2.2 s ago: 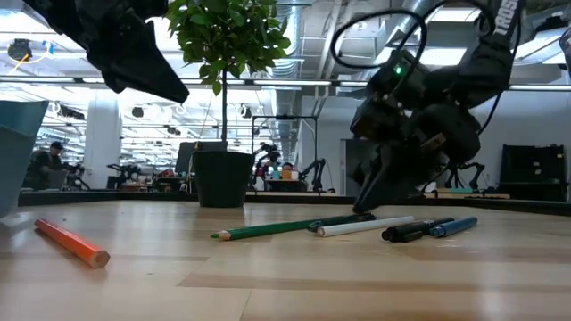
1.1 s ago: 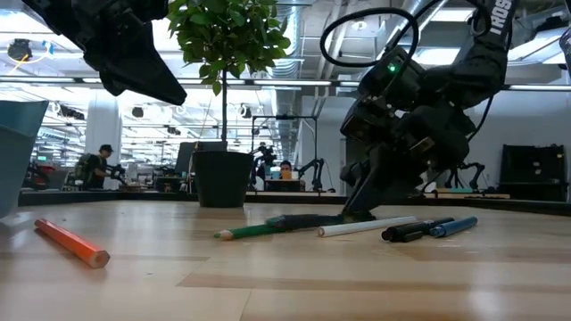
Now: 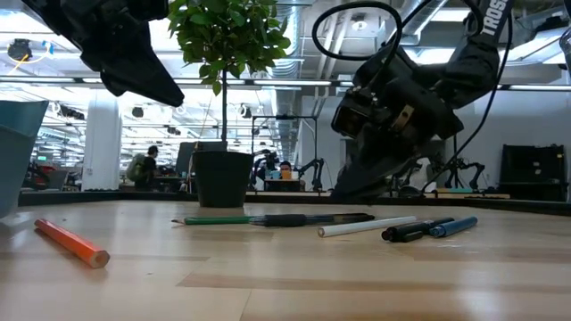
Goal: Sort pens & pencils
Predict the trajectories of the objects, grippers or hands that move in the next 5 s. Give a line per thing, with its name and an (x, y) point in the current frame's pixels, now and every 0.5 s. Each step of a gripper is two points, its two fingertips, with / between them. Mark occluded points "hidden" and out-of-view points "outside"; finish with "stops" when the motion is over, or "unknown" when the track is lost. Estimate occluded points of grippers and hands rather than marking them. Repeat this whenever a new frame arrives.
green pencil: (248, 219) (248, 219) (248, 219) (248, 219) (248, 219) (248, 219) (248, 219) (257, 219) (262, 222) stops
robot's left gripper: (183, 103)/(183, 100) (196, 142)/(197, 139) (199, 161)/(199, 158) (204, 189)/(204, 187) (214, 181)/(215, 179) (219, 180)/(220, 179) (218, 190)/(219, 188) (225, 214)/(226, 213) (230, 209)/(231, 208) (231, 205)/(231, 202) (228, 209)/(229, 204)
robot's right gripper: (339, 188)/(334, 196) (329, 174)/(322, 180) (333, 140)/(326, 147) (333, 132)/(326, 139) (324, 123)/(318, 130) stops

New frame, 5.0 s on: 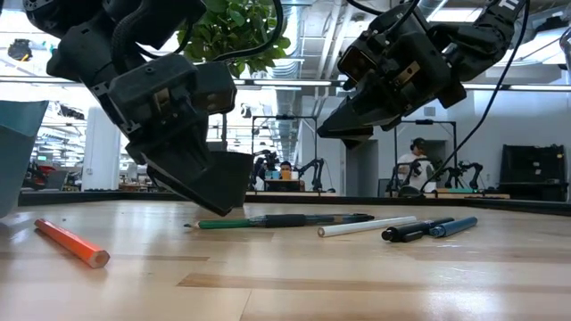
black click pen with rubber grip: (311, 219) (311, 219) (311, 219) (311, 219) (311, 219) (311, 219) (316, 220) (322, 222) (327, 223) stops
robot's left gripper: (228, 209)/(229, 204) (221, 212)/(222, 207) (227, 231)/(229, 230) (225, 240)/(228, 240) (225, 241)/(228, 243) (224, 242)/(227, 243) (226, 242)/(226, 242) (226, 242)/(226, 243) (225, 242)/(226, 243) (227, 241)/(227, 242) (229, 239)/(230, 239)

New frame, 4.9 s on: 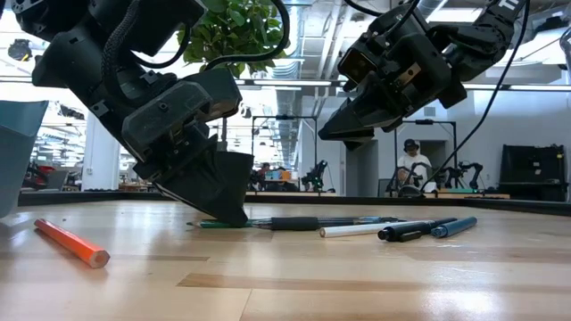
green pencil: (267, 222) (269, 222) (277, 222) (276, 195) (267, 159) (246, 108) (225, 57) (177, 26) (103, 44) hidden hidden
robot's left gripper: (229, 239)/(230, 240) (234, 236)/(234, 236) (246, 226)/(246, 226) (248, 214)/(248, 214) (241, 150)/(241, 150) (209, 81)/(209, 81) (186, 54)/(186, 53) (134, 30)/(133, 29) (24, 31)/(22, 29) outside outside
robot's right gripper: (328, 127)/(322, 134) (328, 127)/(322, 134) (337, 65)/(330, 73) (355, 74)/(348, 82) (354, 62)/(346, 70) (363, 29)/(355, 38) (364, 41)/(356, 50) (365, 42)/(357, 51) (366, 44)/(358, 54) (369, 40)/(361, 50) (362, 23)/(354, 34)

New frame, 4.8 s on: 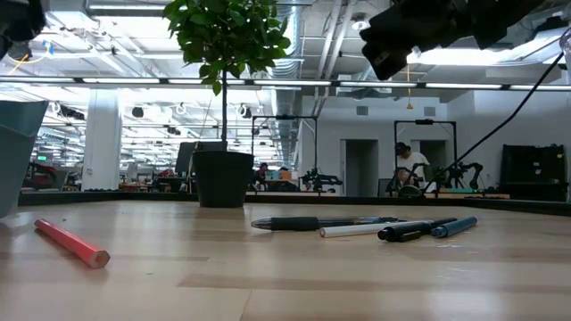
robot's left gripper: outside outside outside outside outside (142, 25)/(140, 22) (184, 77)/(184, 76) (208, 82)/(209, 80) (197, 107)/(198, 107) (205, 101)/(205, 100) (204, 101)/(205, 100)
robot's right gripper: (371, 25)/(362, 37) (356, 19)/(349, 30) (356, 20)/(349, 30) (356, 19)/(349, 30) (339, 43)/(336, 53) (335, 91)/(331, 100) (360, 119)/(352, 128) (363, 127)/(357, 136) (361, 162)/(356, 170) (356, 204)/(351, 208) (365, 206)/(359, 211)

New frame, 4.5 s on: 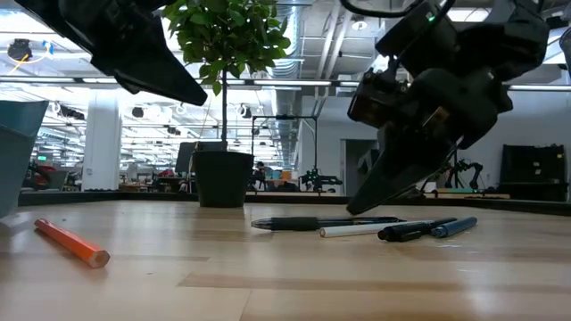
white pencil: (377, 228) (386, 230) (396, 232) (405, 234) stops
black capped pen: (416, 230) (420, 230) (423, 231) stops
robot's right gripper: (356, 204)/(351, 208) (365, 206)/(359, 211) (364, 213)/(360, 217) (369, 219)/(364, 222) (353, 217)/(352, 219) (357, 215)/(355, 219) (358, 216)/(356, 220) (362, 221)/(359, 223) (361, 223)/(359, 225) stops

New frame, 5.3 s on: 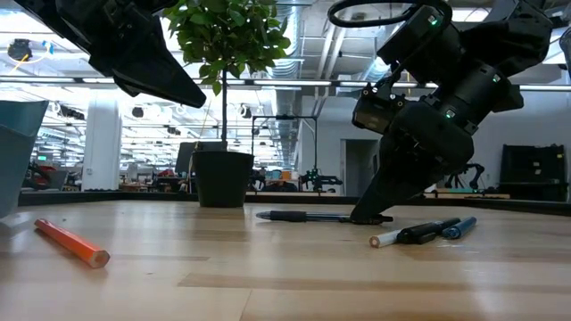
black click pen with rubber grip: (325, 218) (325, 218) (325, 218) (323, 217) (321, 217) (319, 217) (314, 207) (317, 210) (322, 216) stops
robot's left gripper: (203, 103)/(203, 101) (203, 103)/(203, 101) (203, 103)/(203, 101) (203, 103)/(203, 101) (197, 109)/(197, 107) (196, 110)/(196, 109) (194, 114)/(193, 112) stops
robot's right gripper: (360, 226)/(359, 226) (360, 226)/(359, 226) (360, 226)/(359, 226) (357, 224)/(357, 224) (354, 221)/(353, 221) (350, 217)/(349, 217) (345, 208)/(344, 208) (347, 194)/(347, 194) (352, 193)/(350, 196) (356, 203)/(355, 206) (357, 200)/(356, 202)

